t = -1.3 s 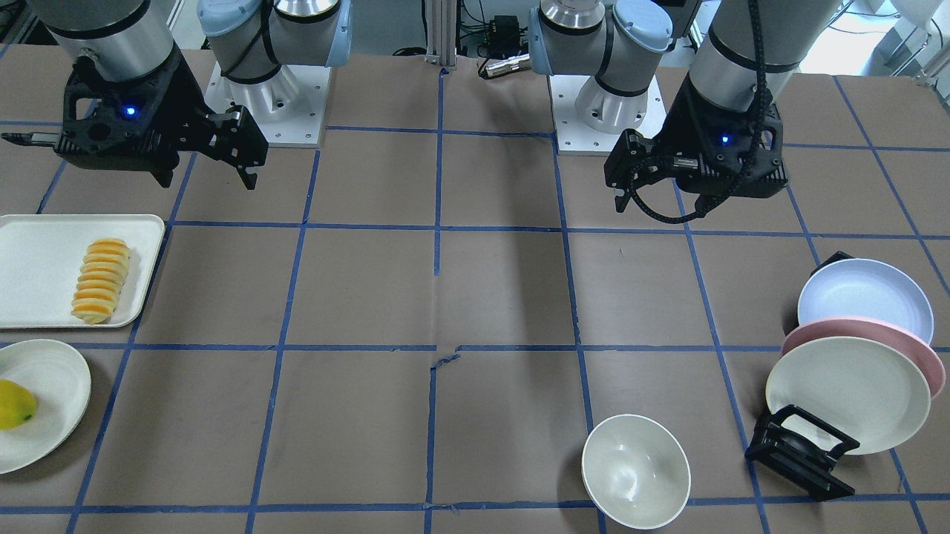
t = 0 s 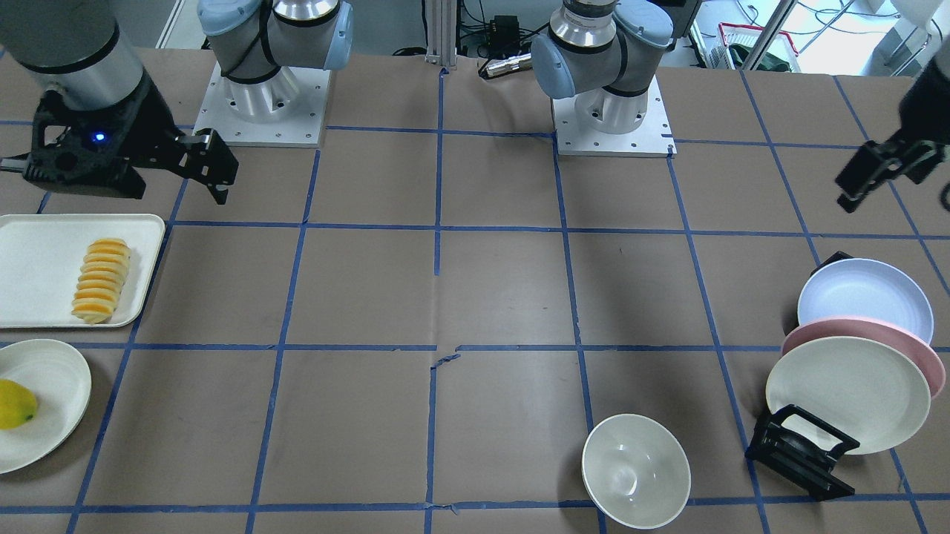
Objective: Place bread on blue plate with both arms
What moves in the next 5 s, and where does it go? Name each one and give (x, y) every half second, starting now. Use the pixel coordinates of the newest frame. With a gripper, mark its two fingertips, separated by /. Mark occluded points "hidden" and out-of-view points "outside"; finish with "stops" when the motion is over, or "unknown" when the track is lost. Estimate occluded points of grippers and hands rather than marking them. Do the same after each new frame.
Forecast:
ridged yellow bread loaf: (101, 280) (101, 280) (101, 280) (101, 280) (101, 280) (98, 280) (100, 279) (107, 278) (127, 276) (196, 278) (233, 278)
blue plate: (865, 306) (865, 306) (865, 306) (865, 306) (866, 305) (869, 300) (848, 277) (794, 231) (714, 208) (529, 274) (465, 299)
robot's left gripper: (908, 180)/(845, 206) outside/(948, 237) (941, 254)/(913, 281) (920, 270)/(894, 297) (903, 281)/(892, 293) (899, 282)/(899, 282) (925, 254)/(925, 254) (920, 191)/(920, 191) (769, 170)/(769, 170) (581, 240)/(581, 240) (494, 280)/(494, 280)
robot's right gripper: (220, 199)/(145, 193) (113, 244)/(39, 234) (83, 262)/(17, 262) (109, 262)/(53, 265) (112, 277)/(57, 279) (121, 282)/(70, 283) (109, 281)/(88, 281) (109, 278)/(100, 278) (126, 280)/(120, 279) (201, 283)/(194, 282) (232, 283)/(225, 282)

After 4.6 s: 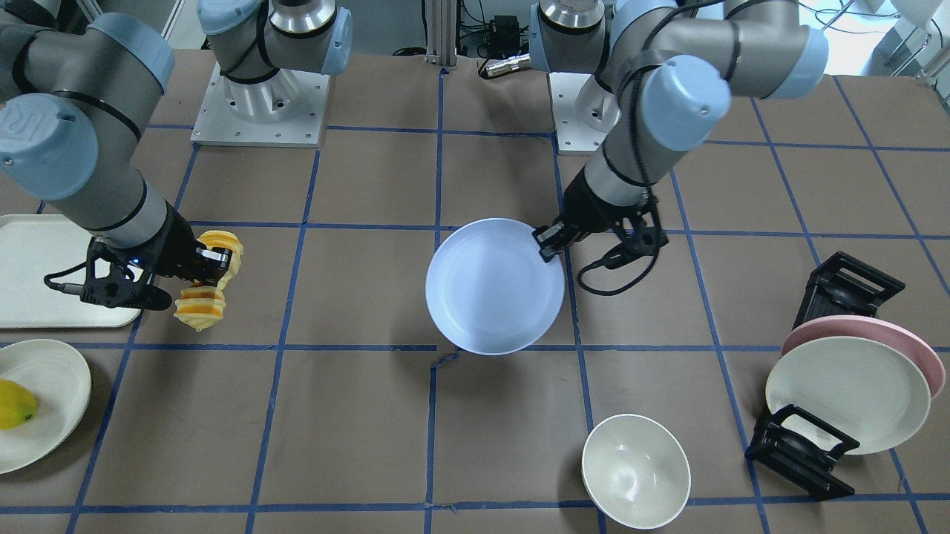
ridged yellow bread loaf: (209, 279) (238, 278) (270, 278) (354, 296) (418, 309) (438, 311) (434, 310) stops
blue plate: (494, 286) (459, 302) (425, 316) stops
robot's left gripper: (553, 253)/(553, 253) (489, 283)/(489, 283) (484, 299)/(474, 301) (547, 297)/(498, 301) (620, 250)/(558, 248) (681, 201)/(610, 193) (690, 209)/(617, 200) (700, 204)/(627, 197) (693, 202)/(621, 196) stops
robot's right gripper: (212, 283)/(205, 282) (233, 282)/(226, 282) (273, 281)/(267, 281) (349, 294)/(342, 294) (426, 309)/(419, 307) (437, 306)/(431, 305) (435, 304)/(428, 303) (448, 307)/(412, 299) (444, 311)/(392, 298) (354, 294)/(295, 280) (265, 253)/(198, 241)

